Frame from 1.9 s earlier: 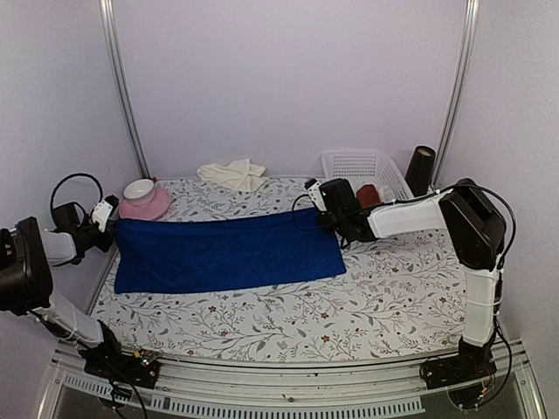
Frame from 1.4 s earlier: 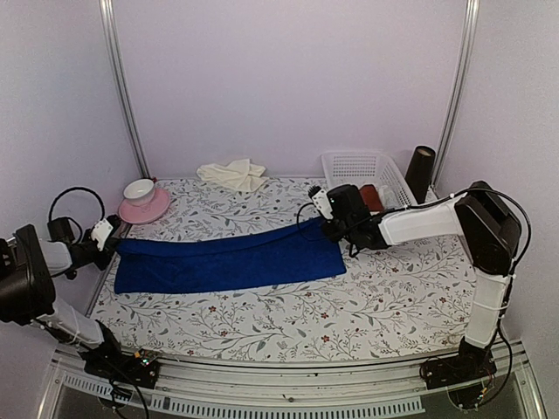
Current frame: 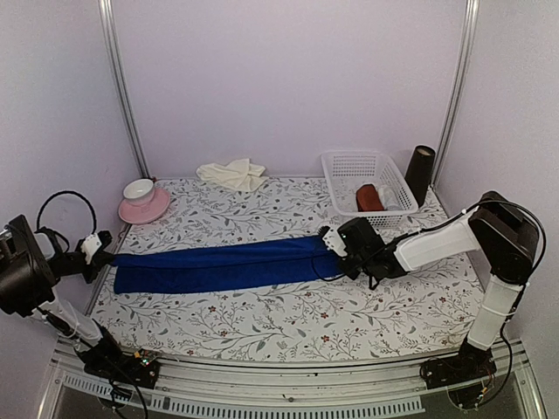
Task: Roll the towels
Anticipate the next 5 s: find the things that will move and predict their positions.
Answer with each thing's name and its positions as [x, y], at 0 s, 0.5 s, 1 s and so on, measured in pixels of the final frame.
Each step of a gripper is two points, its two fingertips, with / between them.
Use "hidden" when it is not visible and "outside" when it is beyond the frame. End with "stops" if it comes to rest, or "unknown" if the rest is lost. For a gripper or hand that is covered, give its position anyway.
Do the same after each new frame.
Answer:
blue towel: [230, 266] [230, 267] [230, 267] [230, 267] [230, 267] [230, 267] [232, 267] [232, 268] [237, 269] [260, 273] [270, 274]
robot's left gripper: [112, 257]/[112, 257] [114, 263]/[114, 263] [115, 273]/[115, 274] [114, 274]/[114, 274] [111, 264]/[117, 286] [108, 261]/[119, 287] [109, 257]/[125, 277] [98, 234]/[120, 251] [106, 231]/[128, 249] [124, 225]/[144, 247] [139, 227]/[153, 244]
robot's right gripper: [345, 252]/[346, 252] [344, 260]/[344, 259] [345, 262]/[346, 261] [348, 265]/[349, 264] [345, 274]/[349, 264] [339, 276]/[355, 248] [331, 237]/[351, 226] [336, 251]/[352, 247] [344, 257]/[360, 252] [377, 271]/[398, 264] [381, 252]/[403, 245]

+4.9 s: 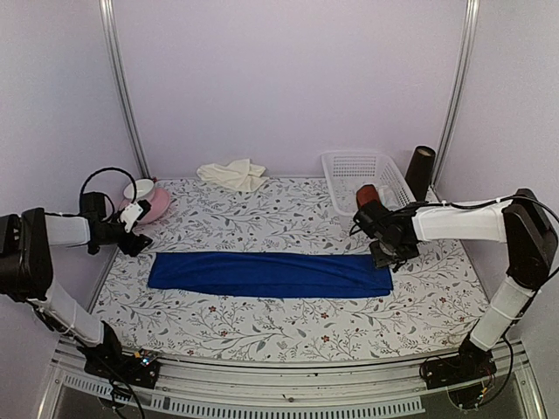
robot's left gripper: [137, 225]/[151, 241] [151, 245]/[158, 256] [155, 252]/[157, 255] [155, 252]/[158, 256] [158, 255]/[158, 255] [154, 245]/[154, 245] [155, 242]/[155, 242] [135, 218]/[152, 229] [152, 243]/[165, 255] [148, 245]/[161, 257] [134, 249]/[153, 265]
robot's right gripper: [383, 257]/[406, 250] [321, 265]/[335, 257] [307, 281]/[319, 273] [305, 280]/[317, 272] [304, 281]/[316, 273] [311, 287]/[322, 277] [309, 289]/[320, 277] [307, 294]/[317, 280] [272, 279]/[279, 268] [261, 289]/[267, 278] [261, 287]/[266, 277]

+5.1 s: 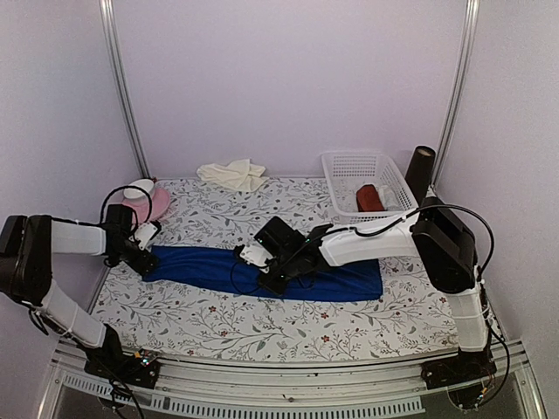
robot's right gripper: [259, 286]/[264, 277] [259, 285]/[261, 281] [259, 285]/[261, 282] [260, 283]/[262, 280] [258, 280]/[259, 278] [259, 282]/[261, 279] [260, 282]/[260, 281] [260, 282]/[261, 281] [259, 283]/[259, 282] [258, 289]/[258, 289] [260, 293]/[262, 289]

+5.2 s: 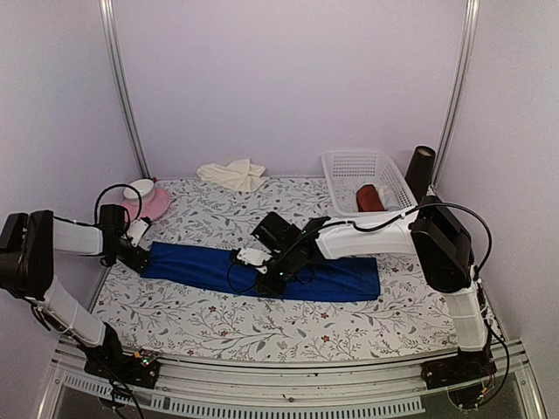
robot's right gripper: [257, 292]/[259, 287] [213, 271]/[216, 265] [230, 283]/[236, 274] [290, 271]/[297, 265] [295, 283]/[299, 278] [298, 293]/[302, 287] [299, 292]/[301, 289] [298, 292]/[300, 289] [298, 292]/[301, 288] [298, 291]/[301, 287] [292, 287]/[296, 283]

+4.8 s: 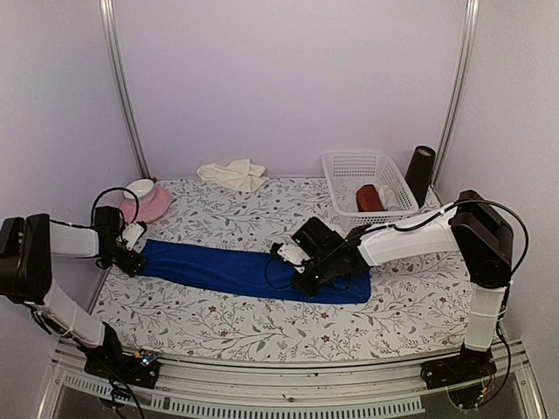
robot's left gripper: [115, 246]/[138, 265] [115, 247]/[138, 265] [115, 247]/[138, 265] [115, 246]/[138, 264] [115, 246]/[138, 264] [115, 246]/[138, 263] [114, 245]/[137, 263] [122, 240]/[144, 257] [128, 237]/[150, 252] [128, 235]/[152, 250] [124, 237]/[148, 251]
robot's right gripper: [292, 287]/[296, 283] [291, 291]/[295, 285] [288, 293]/[293, 286] [289, 291]/[291, 288] [290, 290]/[290, 289] [289, 289]/[289, 289] [291, 300]/[292, 298] [306, 277]/[309, 274] [334, 266]/[338, 264] [342, 253]/[346, 252] [351, 251]/[356, 249]

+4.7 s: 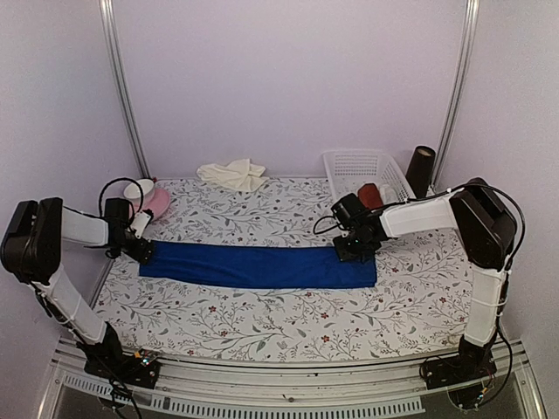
blue towel: [258, 266] [258, 266] [258, 266] [258, 266] [258, 266] [256, 266] [266, 268] [286, 268] [283, 265] [267, 265] [263, 267]
robot's left gripper: [126, 238]/[150, 252] [121, 233]/[146, 248] [116, 223]/[143, 238] [117, 225]/[143, 240] [115, 223]/[142, 237] [116, 224]/[143, 239] [116, 225]/[142, 239] [117, 226]/[144, 240] [119, 229]/[145, 243] stops
robot's right gripper: [346, 251]/[349, 249] [353, 247]/[369, 242] [365, 265]/[398, 262] [357, 272]/[382, 273] [357, 268]/[375, 270] [358, 266]/[360, 266] [391, 252]/[392, 252] [416, 240]/[417, 241] [307, 219]/[308, 219] [246, 221]/[246, 221] [234, 237]/[235, 237]

